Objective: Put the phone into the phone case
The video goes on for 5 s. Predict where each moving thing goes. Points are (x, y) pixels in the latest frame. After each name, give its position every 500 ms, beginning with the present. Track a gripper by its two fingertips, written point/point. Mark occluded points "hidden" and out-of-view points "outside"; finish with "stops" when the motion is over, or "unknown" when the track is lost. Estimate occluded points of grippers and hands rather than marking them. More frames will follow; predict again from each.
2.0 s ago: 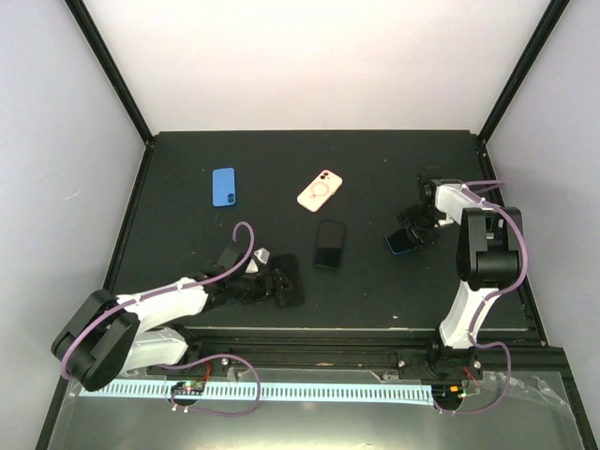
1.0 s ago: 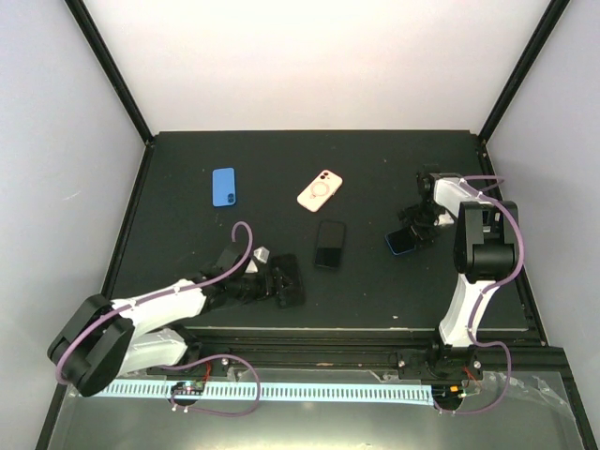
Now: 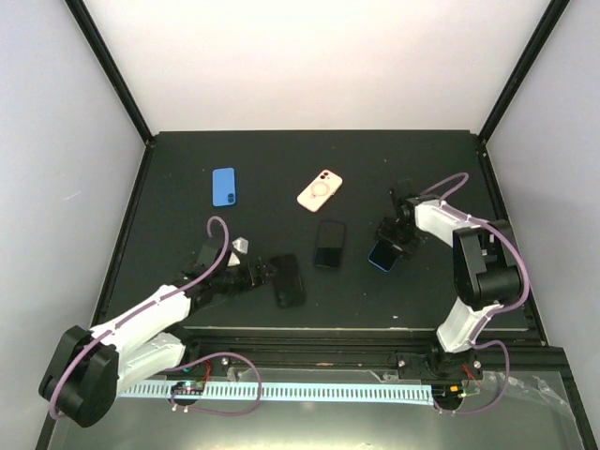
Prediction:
blue-edged phone: (388, 249) (343, 255) (302, 266) (285, 278) stops
left gripper: (276, 268)/(276, 276) (262, 266)/(262, 274) (259, 266)/(260, 274) (255, 264)/(255, 272) (256, 266)/(256, 274) (257, 268)/(257, 276) (258, 273)/(258, 280) (261, 281)/(260, 288) (267, 284)/(266, 291) (272, 281)/(271, 288) (274, 279)/(273, 286)
right gripper: (380, 237)/(402, 253) (331, 247)/(354, 253) (291, 259)/(313, 264) (272, 272)/(296, 271) (272, 274)/(296, 273) (272, 273)/(297, 273) (281, 271)/(300, 273) (294, 270)/(303, 277) stops

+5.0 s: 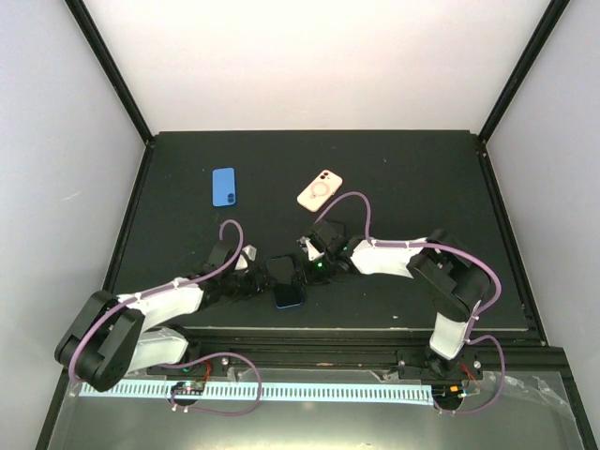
blue-edged phone: (285, 282) (288, 278) (287, 278) (284, 278) (282, 278) (282, 278) (282, 278) (279, 279) (274, 281) (273, 280) (271, 272)
black phone case: (287, 280) (288, 279) (287, 278) (284, 278) (282, 278) (282, 278) (282, 278) (279, 279) (274, 281) (273, 280) (271, 272)
left gripper: (274, 279)/(273, 286) (277, 277)/(277, 283) (277, 276)/(276, 282) (274, 276)/(273, 282) (272, 277)/(271, 283) (272, 278)/(271, 284) (271, 280)/(271, 287) (269, 282)/(269, 289) (268, 283)/(268, 290) (268, 281)/(267, 288) (262, 266)/(262, 272)
right gripper: (295, 274)/(302, 279) (295, 272)/(300, 278) (295, 272)/(300, 278) (295, 274)/(299, 280) (295, 276)/(298, 282) (294, 275)/(298, 281) (290, 271)/(294, 276) (286, 270)/(288, 275) (282, 272)/(284, 278) (280, 277)/(283, 282) (278, 272)/(280, 275)

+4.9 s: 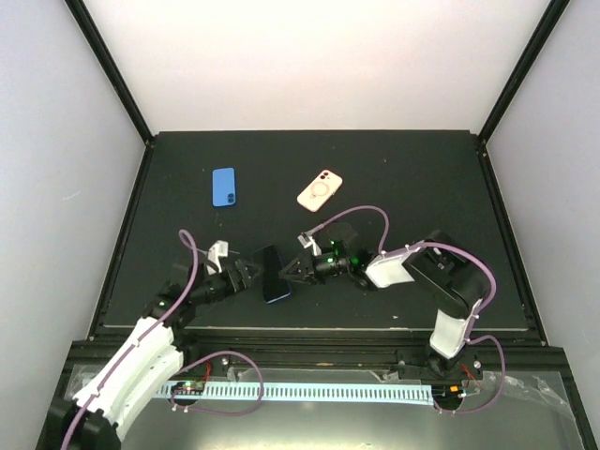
blue-edged phone: (272, 274) (269, 265) (272, 268) (274, 270) (274, 271) (273, 266) (271, 261) (271, 257) (272, 254) (273, 254) (275, 259)
black phone case: (272, 274) (269, 265) (272, 268) (274, 270) (274, 271) (273, 266) (271, 261) (271, 257) (272, 254) (273, 254) (275, 259)
left gripper: (262, 268)/(262, 275) (259, 256)/(259, 260) (255, 253)/(255, 257) (253, 250)/(254, 254) (256, 251)/(256, 255) (257, 254)/(257, 258) (260, 259)/(260, 263) (262, 259)/(262, 263) (262, 258)/(262, 261) (261, 258)/(261, 261) (259, 254)/(259, 257)
right gripper: (278, 273)/(280, 277) (279, 267)/(280, 270) (283, 269)/(284, 272) (285, 271)/(286, 273) (284, 272)/(285, 275) (282, 266)/(283, 269) (279, 259)/(280, 262) (278, 258)/(279, 261) (279, 256)/(280, 258) (279, 256)/(280, 259) (281, 262)/(282, 265)

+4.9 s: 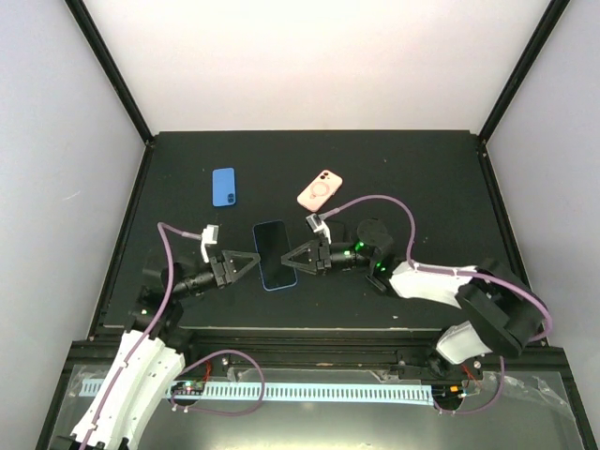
blue-edged phone: (275, 256) (278, 272) (278, 271) (277, 264) (277, 264) (286, 261) (301, 254) (338, 239) (319, 239) (303, 244) (308, 243)
black phone case: (275, 256) (278, 272) (278, 271) (277, 264) (277, 264) (286, 261) (301, 254) (338, 239) (319, 239) (303, 244) (308, 243)
left gripper: (260, 256)/(260, 259) (257, 245)/(257, 248) (256, 242)/(256, 245) (258, 245)/(258, 248) (258, 243)/(258, 247) (256, 243)/(256, 248) (255, 244)/(255, 250) (261, 248)/(261, 252) (275, 252)/(275, 256) (289, 253)/(289, 256) (291, 248)/(291, 252)
right gripper: (280, 259)/(281, 262) (286, 275)/(286, 278) (284, 274)/(285, 277) (283, 268)/(284, 271) (282, 268)/(283, 271) (291, 264)/(292, 267) (303, 257)/(304, 260) (342, 243)/(343, 246) (323, 244)/(324, 247) (307, 249)/(308, 252) (312, 247)/(313, 250)

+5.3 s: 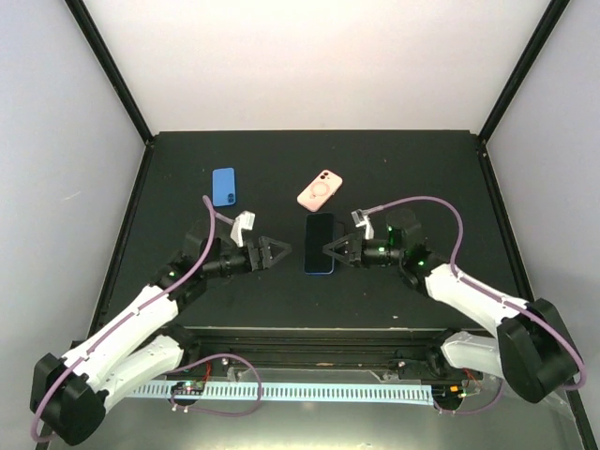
blue-edged phone: (320, 244) (356, 247) (361, 253) stops
black phone case: (320, 244) (356, 247) (361, 253) stops
left gripper: (291, 247)/(291, 250) (275, 249)/(274, 256) (271, 251)/(270, 259) (259, 236)/(259, 243) (245, 189)/(245, 200) (244, 182)/(244, 193) (244, 183)/(244, 193) (269, 178)/(266, 192) (311, 180)/(305, 196) (328, 190)/(319, 206) (322, 192)/(314, 208)
right gripper: (322, 247)/(323, 250) (360, 248)/(361, 252) (365, 246)/(367, 253) (363, 231)/(367, 241) (359, 222)/(364, 234) (357, 220)/(362, 231) (352, 211)/(358, 222) (351, 205)/(357, 216) (355, 203)/(360, 216) (361, 201)/(365, 217) (362, 205)/(366, 219)

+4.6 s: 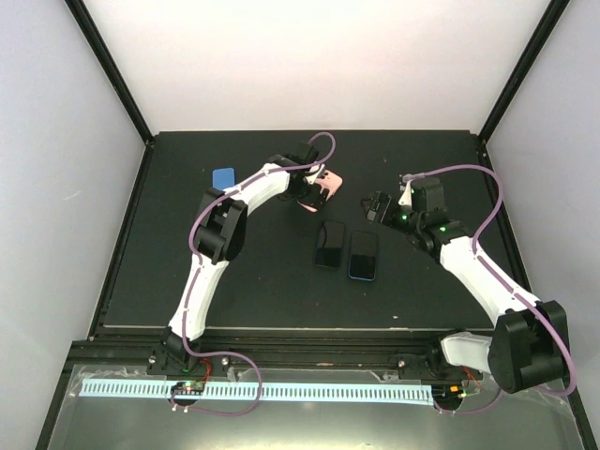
pink phone case: (320, 190) (320, 190) (320, 190) (319, 192) (318, 194) (313, 201) (301, 222) (295, 253) (301, 260) (303, 261) (296, 261)
left gripper: (328, 192)/(319, 208) (320, 192)/(312, 208) (318, 196)/(310, 214) (325, 192)/(316, 210) (323, 197)/(315, 213) (317, 206)/(310, 221) (304, 225)/(299, 240) (298, 263)/(293, 271) (306, 269)/(301, 275) (309, 271)/(304, 274) (296, 265)/(292, 271)
right gripper: (362, 201)/(366, 217) (362, 206)/(367, 220) (357, 214)/(365, 228) (357, 213)/(365, 228) (357, 213)/(365, 228) (356, 214)/(363, 229) (341, 223)/(349, 237) (310, 240)/(317, 251) (299, 244)/(307, 255) (292, 240)/(303, 251) (285, 239)/(296, 249)

